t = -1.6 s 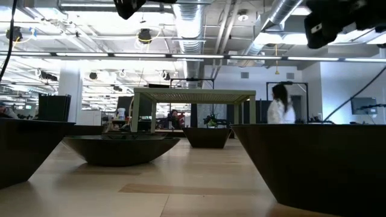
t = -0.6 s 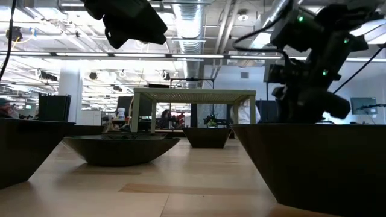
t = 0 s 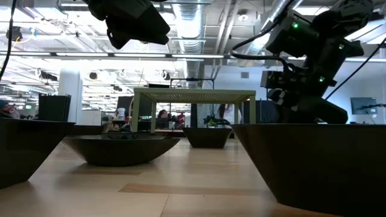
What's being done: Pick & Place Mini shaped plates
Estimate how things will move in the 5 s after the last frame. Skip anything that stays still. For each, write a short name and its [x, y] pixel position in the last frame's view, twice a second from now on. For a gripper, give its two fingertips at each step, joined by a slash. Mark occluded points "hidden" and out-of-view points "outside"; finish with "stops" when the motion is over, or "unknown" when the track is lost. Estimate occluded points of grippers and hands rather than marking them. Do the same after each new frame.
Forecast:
small black square dish: hidden hidden [251, 34] [239, 32] [224, 29] [222, 22] [219, 25] [215, 28] [202, 32] [170, 43] [156, 63]
robot's left gripper: [167, 41]/[168, 32] [167, 37]/[167, 28] [199, 17]/[196, 7] [216, 7]/outside [215, 5]/outside [215, 5]/outside outside outside [225, 5]/[225, 5] [177, 28]/[177, 28] [161, 56]/[161, 56]
robot's right gripper: [273, 143]/[272, 142] [266, 115]/[265, 115] [275, 19]/[275, 19] [259, 18]/[259, 18] [240, 12]/[239, 12] [242, 3]/[242, 3] [239, 6]/[238, 7] [239, 3]/[229, 11] outside [341, 48]/[328, 50] [328, 36]/[317, 39]

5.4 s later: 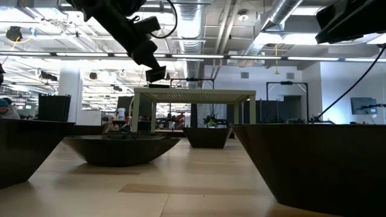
small black square dish: [156, 74] [156, 77] [155, 80] [156, 85] stops
robot's left gripper: [160, 69]/[160, 69] [161, 73]/[161, 73] [159, 75]/[160, 76] [158, 76]/[159, 77] [176, 62]/[178, 60] [173, 26]/[172, 20] [169, 15]/[167, 7] [170, 15]/[168, 7] [171, 14]/[169, 6] stops
robot's right gripper: [328, 36]/[317, 40] [328, 36]/[317, 39] [319, 39]/[310, 42] [318, 39]/[309, 42] [307, 41]/[300, 43] [321, 104]/[312, 104] [356, 139]/[348, 136] [359, 140]/[353, 138] [354, 127]/[348, 127] [365, 143]/[360, 142] [361, 145]/[357, 144]

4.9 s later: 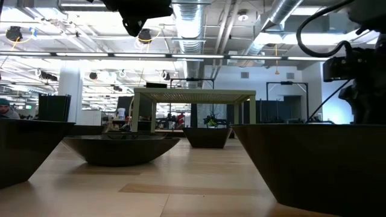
small black square dish: hidden hidden [288, 67] [270, 38] [256, 40] [250, 40] [242, 42] [189, 27] [159, 46] [156, 75] [155, 79]
robot's left gripper: [172, 12]/[170, 3] [173, 8]/[172, 0] outside [230, 9]/outside [243, 26]/[243, 19] [243, 21]/[243, 21] [241, 16]/[241, 16] outside [160, 42]/[160, 42] [160, 71]/[160, 71] [159, 73]/[159, 73]
robot's right gripper: [361, 145]/[356, 143] [351, 133]/[350, 132] [305, 33]/[305, 33] [293, 21]/[293, 21] [272, 25]/[272, 25] [269, 26]/[269, 26] [271, 22]/[264, 27] [273, 24]/[266, 30] [274, 24]/[266, 30] [274, 25]/[266, 30] [277, 31]/[269, 36]

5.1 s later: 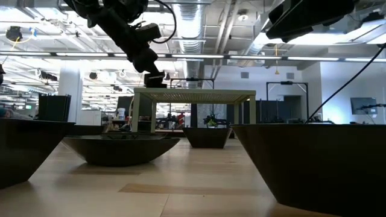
black flared mini bowl: [207, 137] [207, 137] [207, 137] [207, 137] [207, 137] [207, 137] [207, 137] [206, 137] [204, 136] [206, 129] [210, 116]
robot's left gripper: [159, 73]/[159, 73] [160, 79]/[162, 81] [173, 36]/[175, 34] [170, 30]/[168, 24] [169, 65]/[169, 59] [170, 45]/[171, 36] [168, 42]/[168, 31] [165, 38]/[165, 26] [167, 35]/[167, 22] stops
robot's right gripper: [277, 30]/[269, 36] [277, 31]/[269, 36] [277, 31]/[269, 36] [261, 52]/[254, 56] [222, 100]/[215, 98] [208, 139]/[209, 133] [207, 131]/[207, 131] [221, 49]/[221, 49] [214, 141]/[213, 134] [207, 121]/[205, 111] [205, 134]/[205, 129]

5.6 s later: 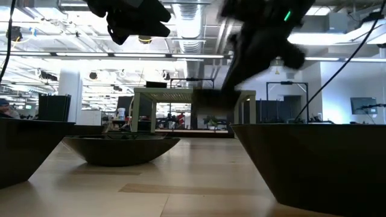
black flared mini bowl: [215, 101] [221, 96] [226, 91] [230, 87] stops
black flared mini bowl: [329, 166] [329, 166] [329, 166] [329, 166] [329, 166] [326, 161] [317, 149] [309, 137] [282, 67] [249, 27] [239, 52]
robot's left gripper: [169, 32]/[169, 18] [171, 30]/[172, 16] [172, 28]/[173, 14] [173, 23]/[174, 8] [174, 21]/[175, 5] [174, 21]/[175, 5] [176, 21]/[177, 5] [177, 20]/[178, 4] [177, 20]/[178, 4] stops
robot's right gripper: [224, 89]/[224, 89] [233, 32]/[233, 32] [233, 72]/[233, 72] [234, 83]/[233, 82] [251, 59]/[249, 57] outside outside outside [346, 22]/[345, 23] [252, 19]/[252, 19] [240, 62]/[240, 62]

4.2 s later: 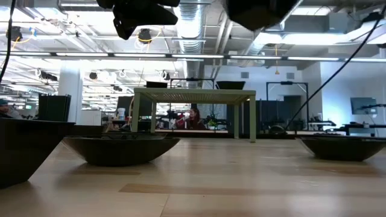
black flared mini bowl: [259, 5] [242, 41] [237, 59] [232, 76] [231, 86] stops
black flared mini bowl: [15, 151] [15, 151] [15, 151] [15, 151] [15, 151] [15, 151] [15, 151] [15, 151] [17, 151] [22, 151] [67, 59]
robot's left gripper: [177, 19]/[178, 3] [179, 19]/[181, 3] [179, 19]/[180, 3] [179, 19]/[180, 3] [179, 19]/[180, 3] outside outside outside outside outside outside
robot's right gripper: [281, 3]/[281, 3] [247, 39]/[247, 39] [239, 71]/[239, 71] [235, 71]/[235, 71] [235, 71]/[235, 70] [247, 26]/[245, 26] [322, 25]/[316, 27] [306, 29]/[298, 34] [305, 30]/[297, 34] [305, 29]/[297, 34] [277, 17]/[270, 21]

